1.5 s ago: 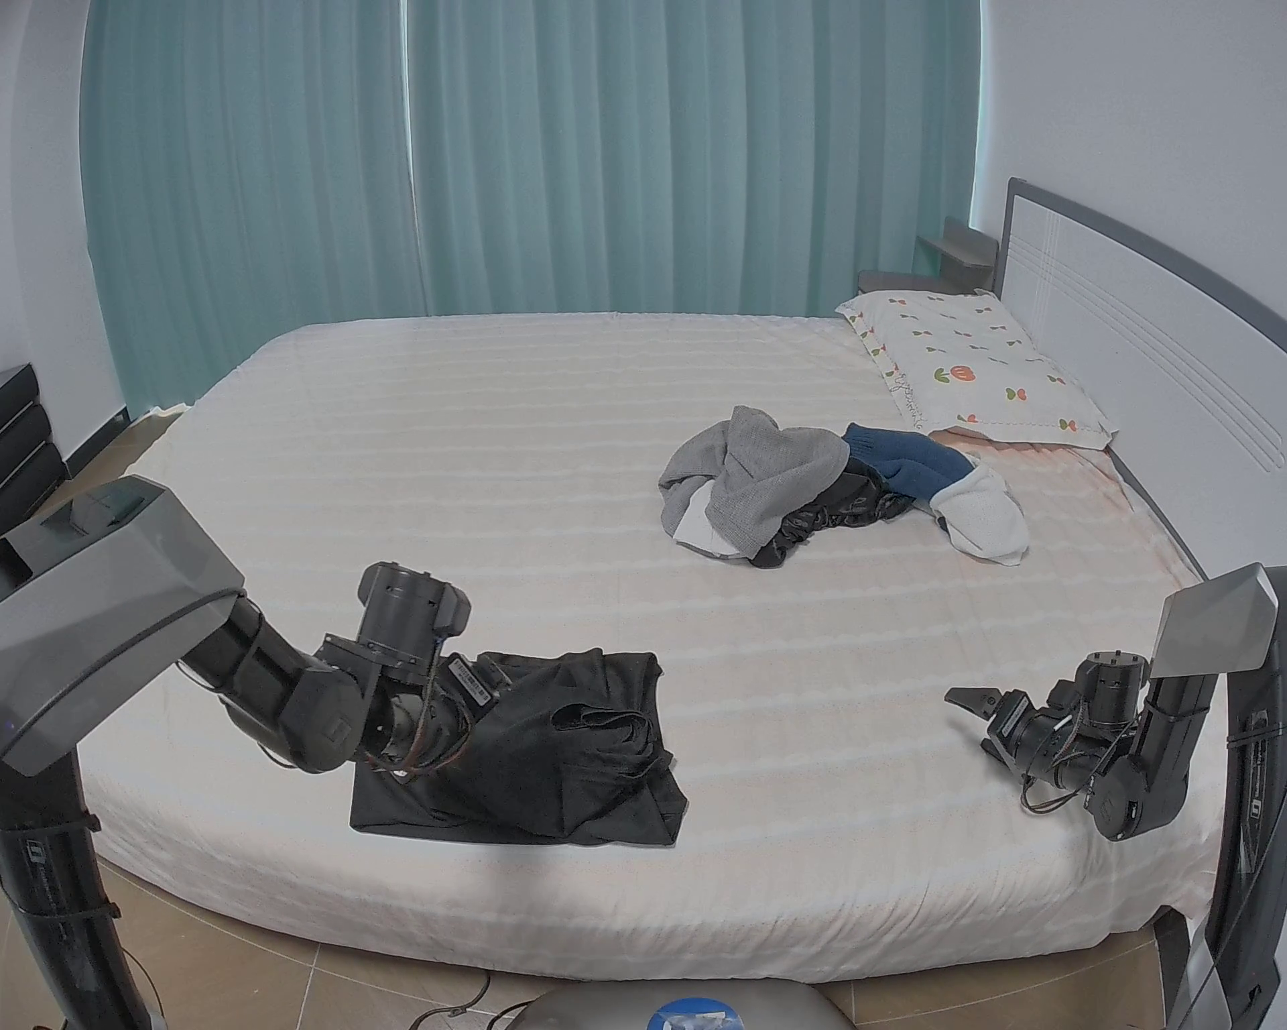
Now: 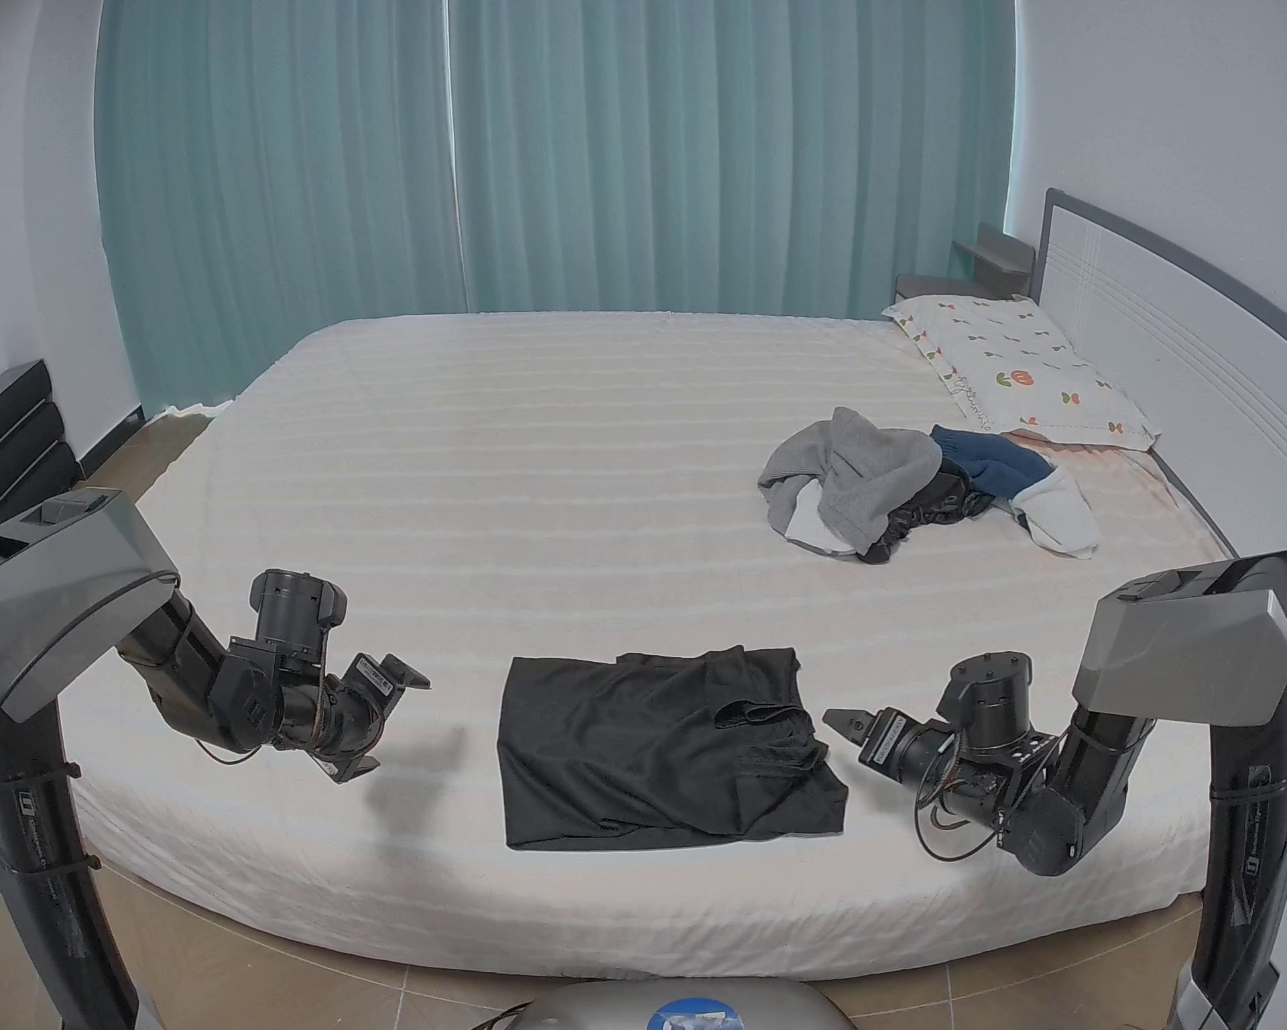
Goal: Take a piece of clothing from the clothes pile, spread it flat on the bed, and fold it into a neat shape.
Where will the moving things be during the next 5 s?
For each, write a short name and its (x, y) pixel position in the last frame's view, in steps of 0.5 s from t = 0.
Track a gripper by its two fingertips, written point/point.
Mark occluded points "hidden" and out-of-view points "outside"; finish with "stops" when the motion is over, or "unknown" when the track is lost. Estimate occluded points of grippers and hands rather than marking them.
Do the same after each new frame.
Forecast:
black garment: (668, 750) (737, 752) (749, 760) (750, 760) (750, 760) (752, 784) stops
robot's right gripper: (832, 705)/(896, 744) (806, 721)/(889, 747) (853, 745)/(940, 756) (923, 758)/(1009, 755) (924, 700)/(1006, 714) (807, 683)/(868, 735) (770, 702)/(826, 755) (783, 655)/(836, 710) (838, 610)/(876, 667) (845, 652)/(888, 700) (867, 644)/(909, 691)

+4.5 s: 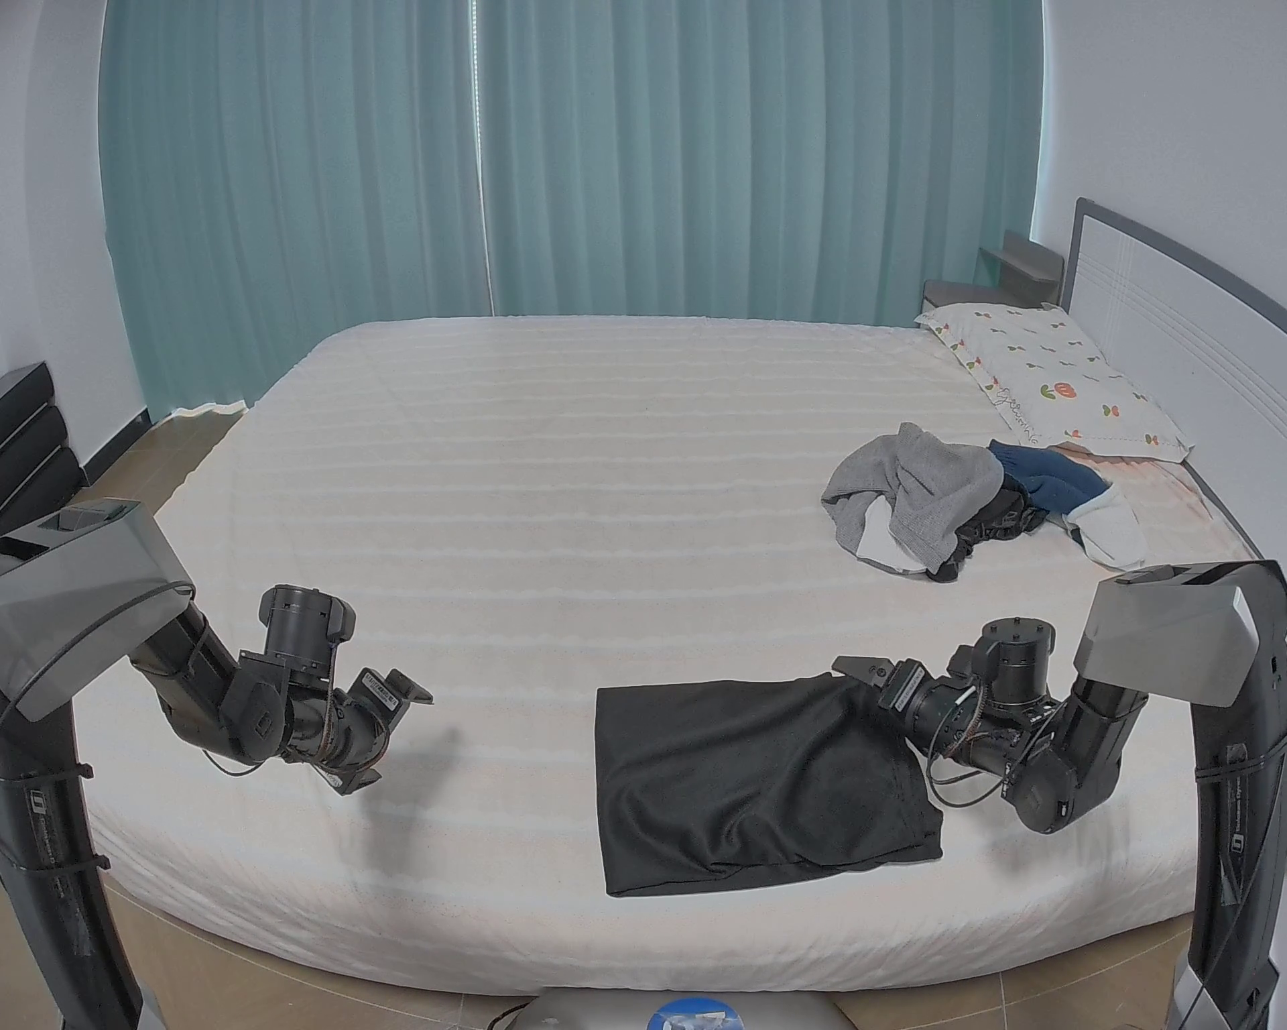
black garment: (760, 783) (760, 783) (760, 783) (760, 783) (759, 770) (756, 748) (754, 744) (754, 744) (759, 744) (763, 752) (766, 771)
robot's right gripper: (845, 652)/(888, 700) (867, 644)/(909, 691) (888, 661)/(890, 664) (885, 648)/(908, 680) (896, 707)/(936, 745) (889, 744)/(932, 768) (880, 756)/(916, 774) (918, 771)/(920, 772) (943, 772)/(946, 773) (930, 771)/(961, 776) (917, 661)/(958, 693)

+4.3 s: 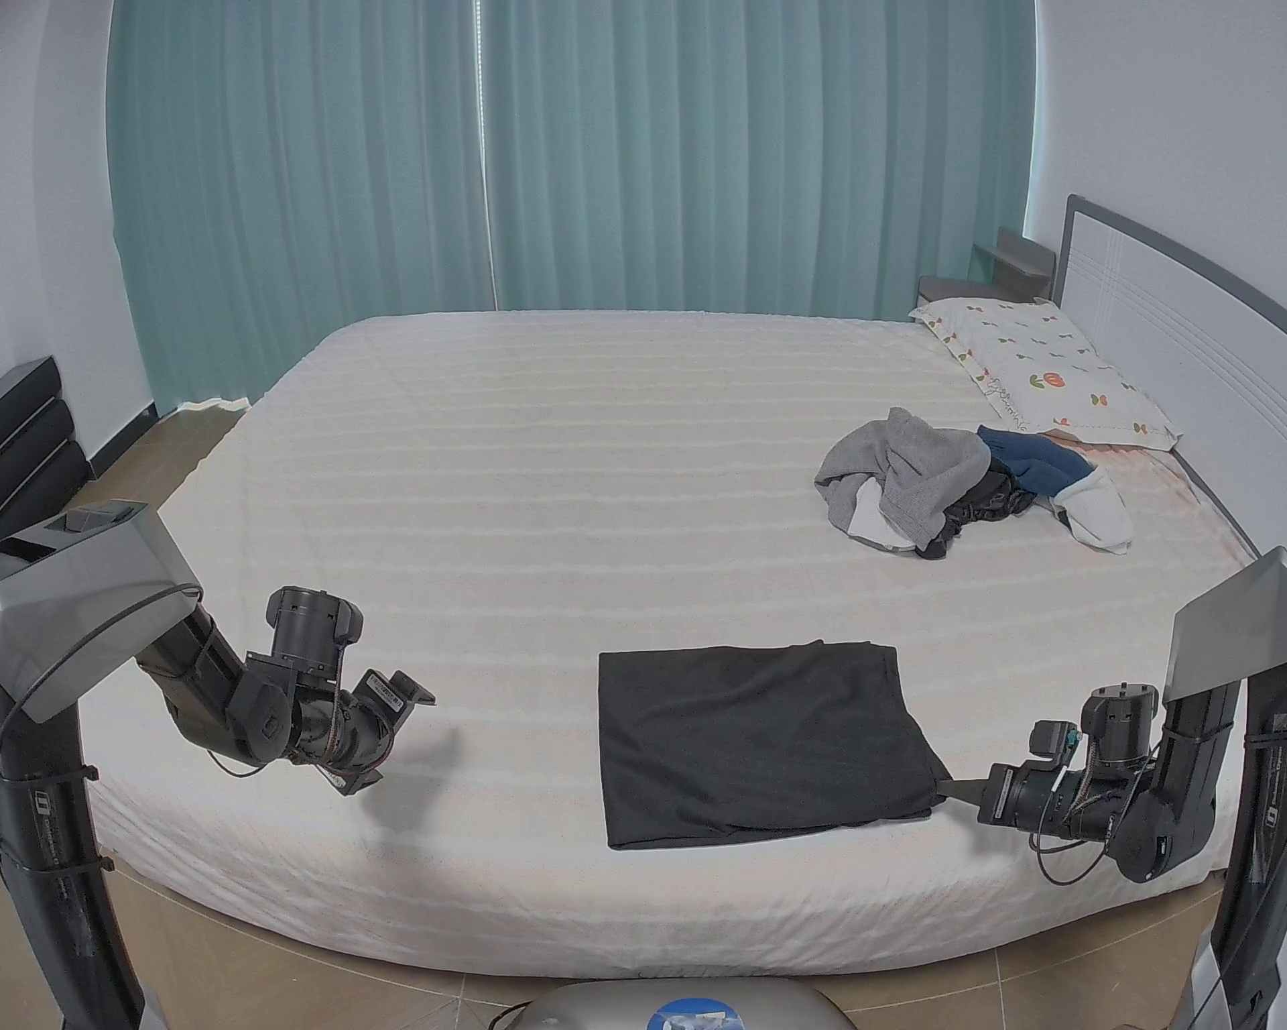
black garment: (762, 744) (765, 764) (768, 783) (768, 787) (768, 783) (770, 781) (770, 781) (768, 768) (759, 755) (722, 747) (685, 740)
robot's right gripper: (943, 777)/(947, 777) (923, 706)/(966, 731) (890, 652)/(928, 691) (888, 661)/(903, 677) (903, 657)/(905, 659) (908, 656)/(909, 659) (911, 661)/(913, 664) (902, 636)/(930, 688) stops

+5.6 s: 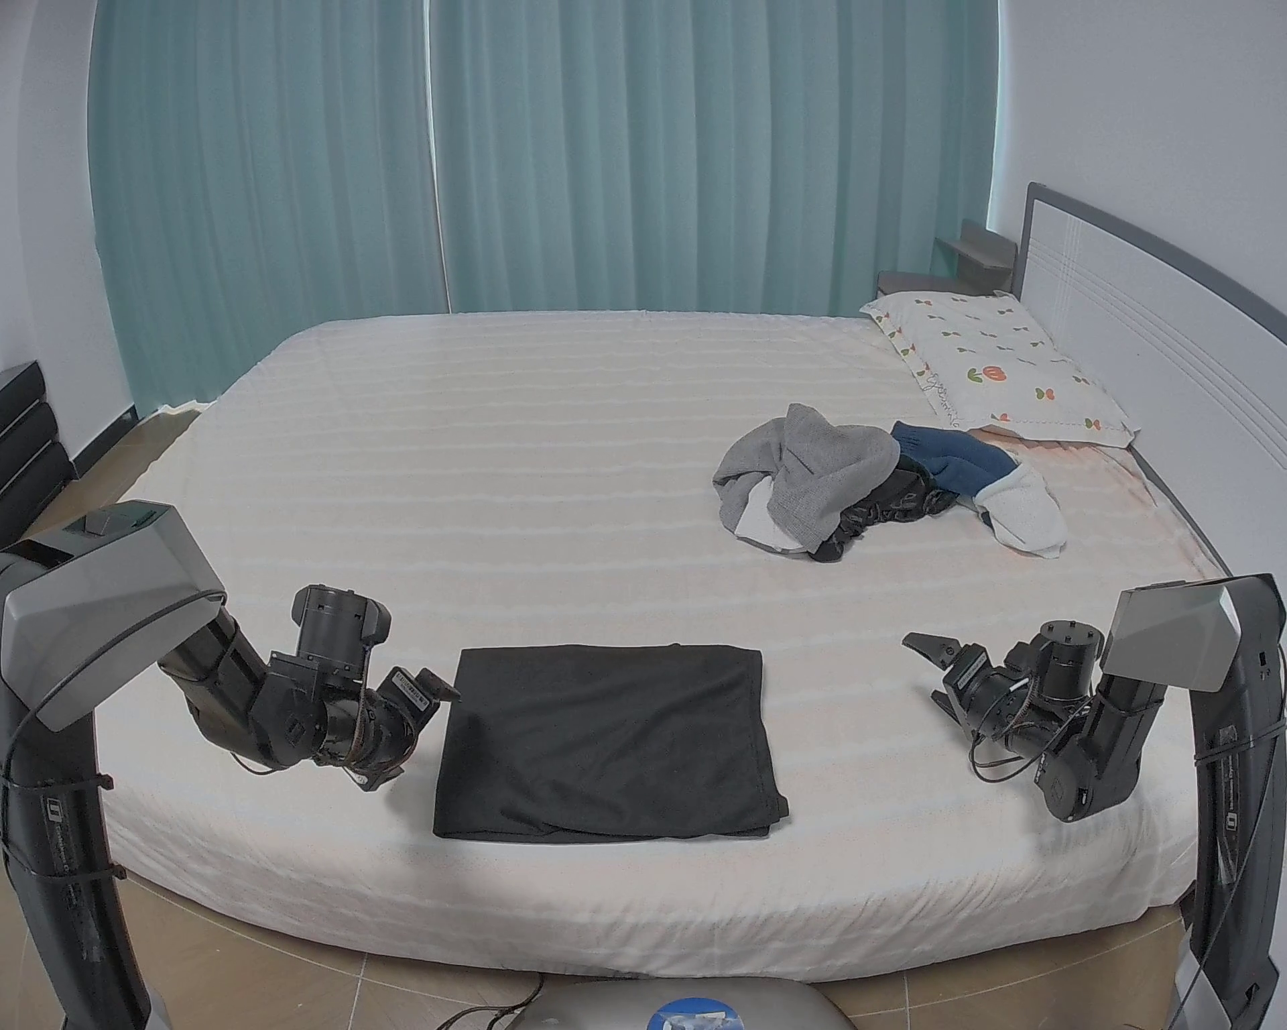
black garment: (605, 742) (605, 750) (605, 750) (605, 750) (600, 750) (599, 750) (606, 753) (615, 756) (623, 759) (629, 764) (641, 771)
robot's left gripper: (398, 767)/(452, 698) (414, 750)/(483, 708) (436, 750)/(504, 715) (448, 750)/(502, 722) (464, 740)/(468, 737) (462, 740)/(467, 738) (462, 737)/(467, 735) (461, 735)/(466, 733) (461, 736)/(466, 734) (466, 747)/(470, 745) (475, 759)/(480, 757)
robot's right gripper: (910, 631)/(936, 686) (910, 630)/(936, 684) (909, 633)/(935, 687) (909, 634)/(934, 688) (908, 635)/(934, 688) (908, 635)/(934, 688) (908, 635)/(934, 688) (874, 658)/(904, 708) (842, 677)/(878, 727) (814, 693)/(857, 742) (809, 696)/(852, 744)

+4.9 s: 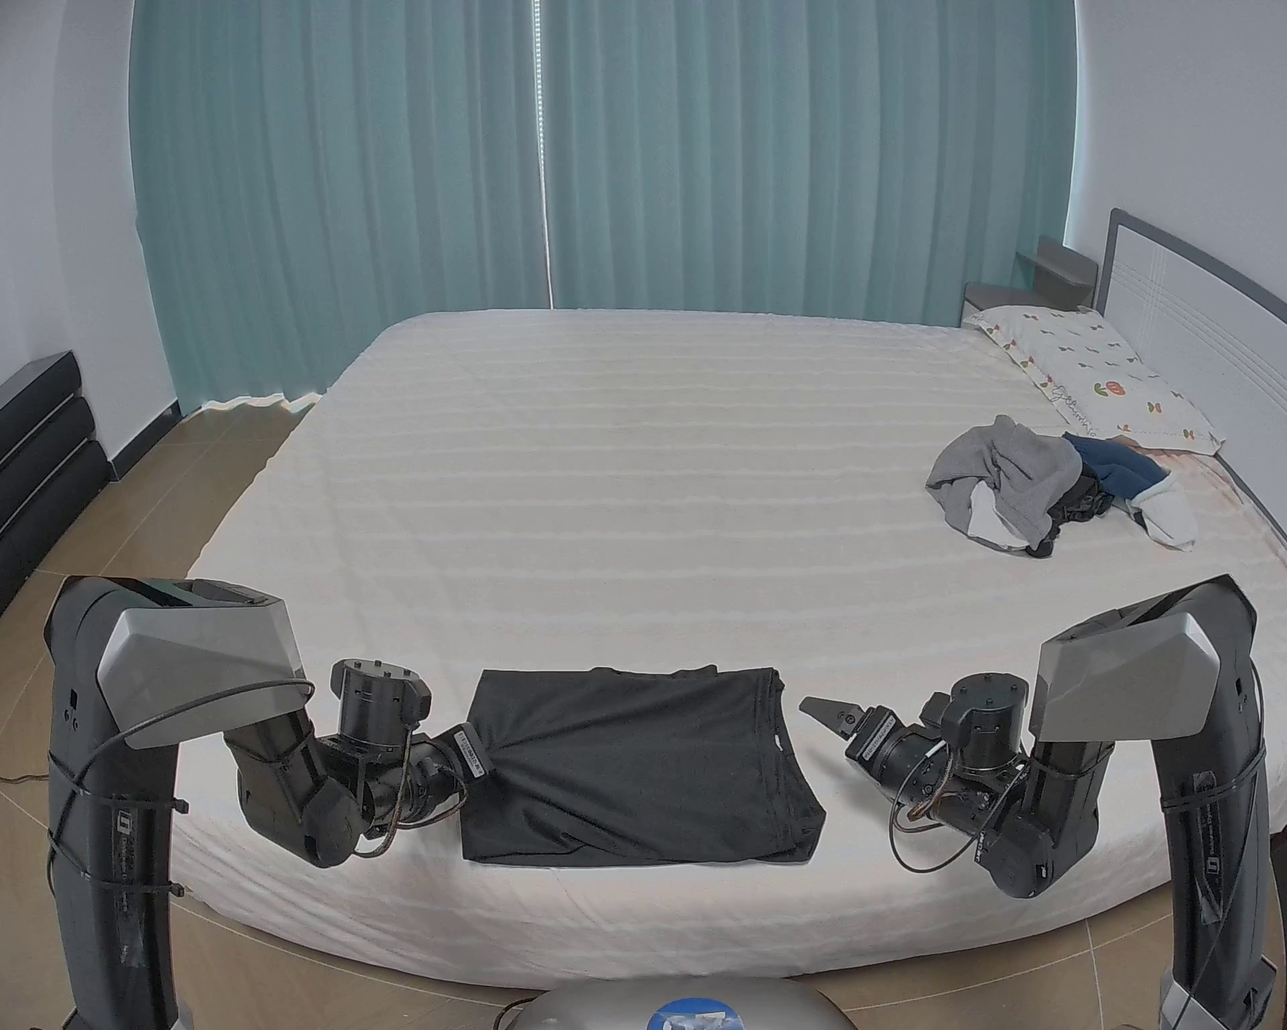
robot's left gripper: (473, 756)/(478, 754) (482, 763)/(487, 760) (459, 770)/(518, 729) (459, 763)/(525, 716) (432, 723)/(485, 664) (355, 633)/(425, 582) (209, 579)/(293, 530) (27, 619)/(106, 578) outside/(36, 746) outside (16, 841)/(95, 862)
robot's right gripper: (809, 694)/(853, 741) (808, 703)/(852, 750) (807, 706)/(851, 752) (807, 709)/(852, 756) (826, 712)/(876, 754) (875, 710)/(946, 735) (1008, 622)/(1097, 622) (1212, 611)/(1278, 625) (1260, 733)/outside (1249, 835)/outside (1246, 828)/outside

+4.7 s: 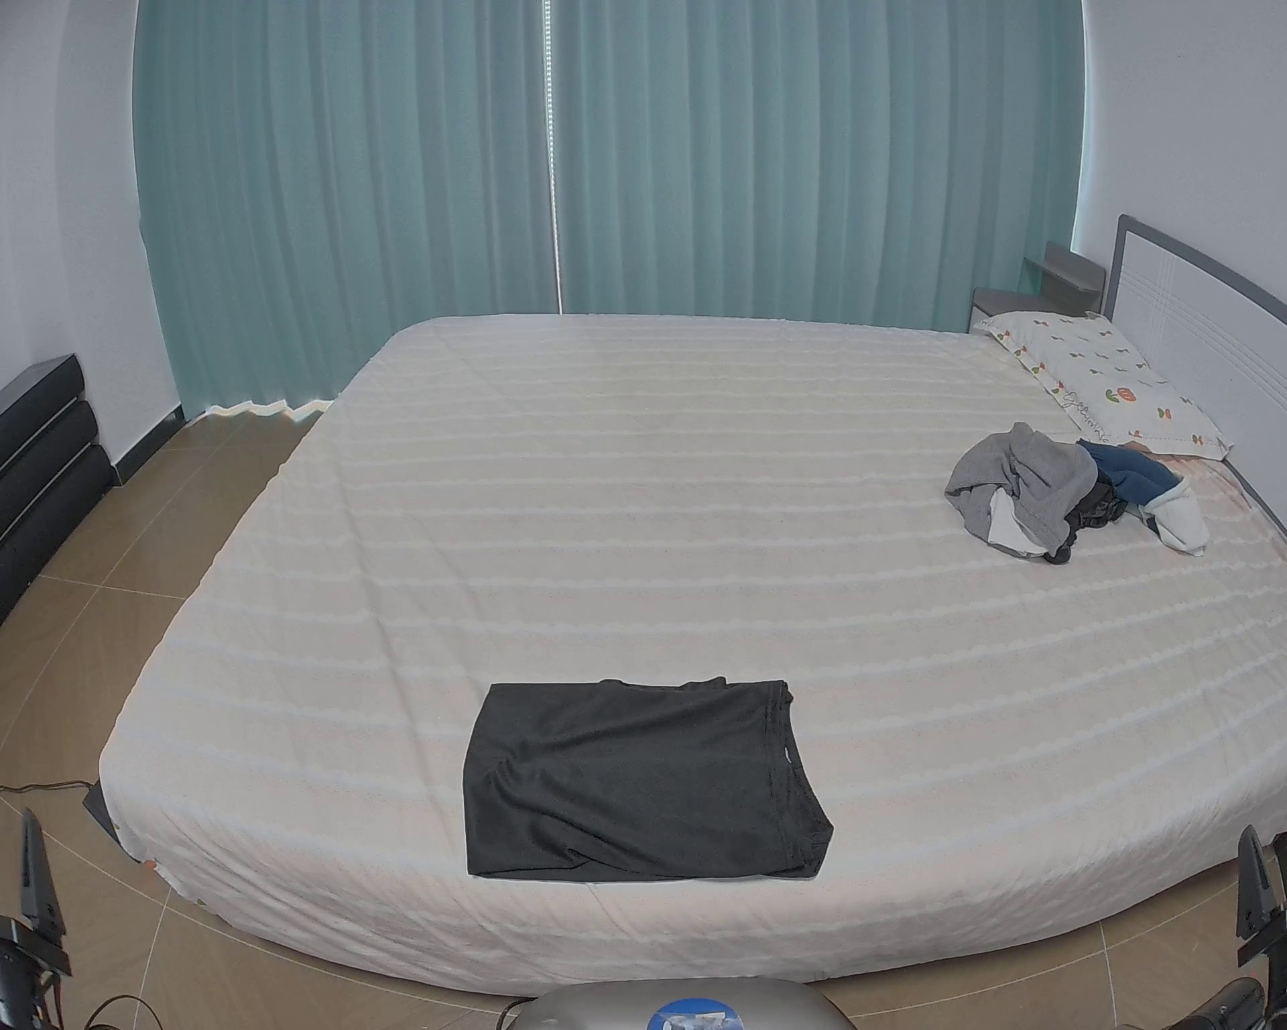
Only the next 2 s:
robot's left gripper: outside/(33, 815) (27, 842)/(106, 869) (36, 843)/(119, 879) (57, 856)/(145, 901) (58, 857)/(147, 903)
robot's right gripper: (1256, 819)/outside (1238, 835)/outside (1240, 834)/outside (1198, 877)/(1270, 830) (1208, 867)/(1278, 818)

